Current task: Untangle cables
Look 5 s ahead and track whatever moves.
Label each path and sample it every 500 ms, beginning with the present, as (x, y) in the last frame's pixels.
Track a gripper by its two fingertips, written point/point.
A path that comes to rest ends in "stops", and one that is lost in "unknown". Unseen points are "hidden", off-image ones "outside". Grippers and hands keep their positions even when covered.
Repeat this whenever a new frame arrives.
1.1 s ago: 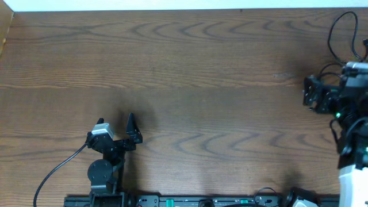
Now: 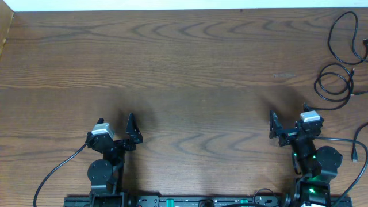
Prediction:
robot's right gripper: (271, 111)/(301, 105) (272, 119)/(303, 113) (274, 118)/(307, 113) (279, 116)/(311, 115) stops

